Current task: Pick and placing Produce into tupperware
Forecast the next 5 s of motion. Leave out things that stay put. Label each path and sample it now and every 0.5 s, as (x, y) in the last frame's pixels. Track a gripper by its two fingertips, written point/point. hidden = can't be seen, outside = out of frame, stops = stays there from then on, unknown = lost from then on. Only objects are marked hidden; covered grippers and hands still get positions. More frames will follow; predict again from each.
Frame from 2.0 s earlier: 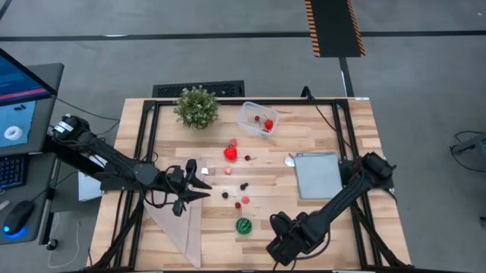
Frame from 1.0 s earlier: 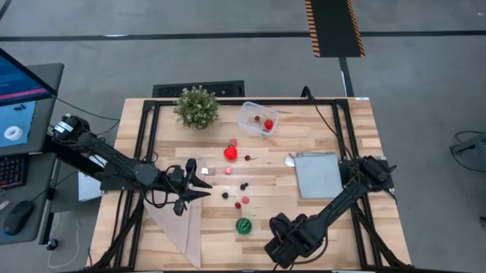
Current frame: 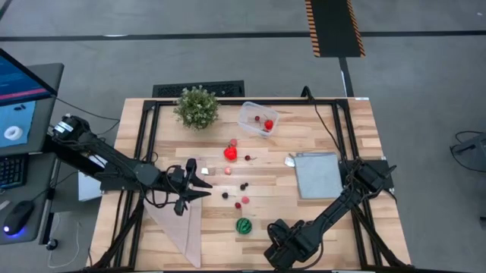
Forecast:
robot's right gripper: (277, 247)/(286, 239) (281, 244)/(283, 241) (279, 227)/(281, 225) (263, 200)/(265, 197) (255, 170)/(257, 167) (258, 138)/(261, 136) (258, 119)/(261, 116) (256, 120)/(264, 114) (253, 126)/(260, 117) (248, 158)/(253, 145) (252, 193)/(256, 180)

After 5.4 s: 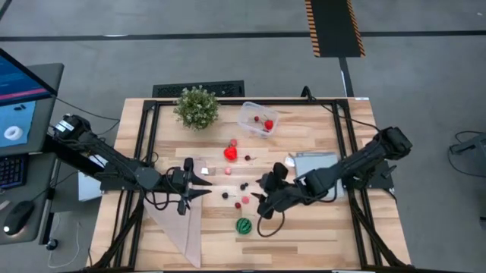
robot's right gripper: (252, 193)/(257, 181) (248, 196)/(253, 184) (239, 208)/(243, 197) (239, 210)/(244, 199) (239, 211)/(244, 201) (239, 212)/(245, 202) (237, 214)/(242, 204) (238, 213)/(243, 204) (238, 211)/(242, 204) (237, 212)/(241, 205) (241, 208)/(242, 206)

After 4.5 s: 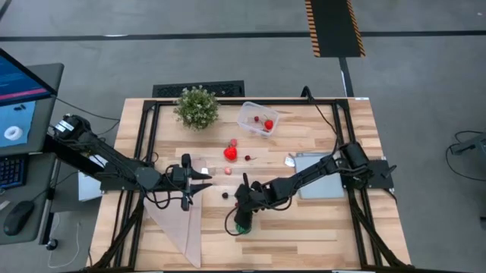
dark red cherry: (238, 206) (237, 205) (237, 205) hidden hidden hidden hidden hidden (262, 121) stops
robot's left gripper: (213, 178)/(213, 184) (213, 178)/(213, 184) (213, 178)/(213, 184) (213, 178)/(213, 184) (213, 180)/(213, 186) (213, 181)/(213, 186) (213, 181)/(213, 187) (213, 181)/(213, 186) (213, 180)/(213, 186) (213, 180)/(213, 185) (203, 185)/(202, 191)
robot's right gripper: (237, 212)/(241, 205) (241, 208)/(242, 206) (240, 204)/(240, 204) (246, 182)/(247, 182) (253, 155)/(253, 154) (260, 122)/(261, 121) (259, 120)/(262, 117) (250, 131)/(256, 124) (234, 166)/(239, 156) (235, 191)/(238, 181) (234, 196)/(237, 186)

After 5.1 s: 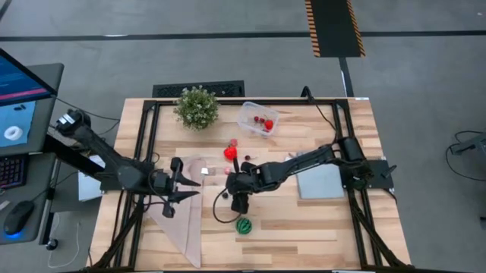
robot's left gripper: (201, 186)/(200, 192) (192, 182)/(191, 188) stops
robot's right gripper: (233, 195)/(236, 185) (231, 193)/(234, 183) (229, 193)/(232, 184) (232, 195)/(234, 186) (233, 194)/(235, 186) (238, 190)/(242, 180) (243, 191)/(247, 182) (244, 191)/(247, 185) (242, 188)/(244, 184) (243, 183)/(244, 181) (238, 187)/(243, 178)

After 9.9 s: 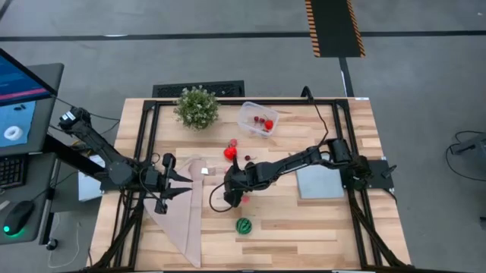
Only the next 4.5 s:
robot's left gripper: (193, 182)/(193, 188) (194, 182)/(193, 188) (194, 182)/(193, 188) (194, 182)/(193, 189) (194, 183)/(193, 189) (194, 183)/(193, 189) (197, 176)/(197, 182) (203, 175)/(204, 180) (210, 180)/(212, 184) (217, 190)/(219, 194)
robot's right gripper: (233, 190)/(238, 182) (233, 187)/(236, 183) (235, 173)/(238, 169) (249, 135)/(252, 132) (255, 121)/(261, 118) (251, 134)/(262, 127) (246, 142)/(256, 132) (249, 210)/(250, 192) (262, 239)/(258, 219) (268, 248)/(262, 229)

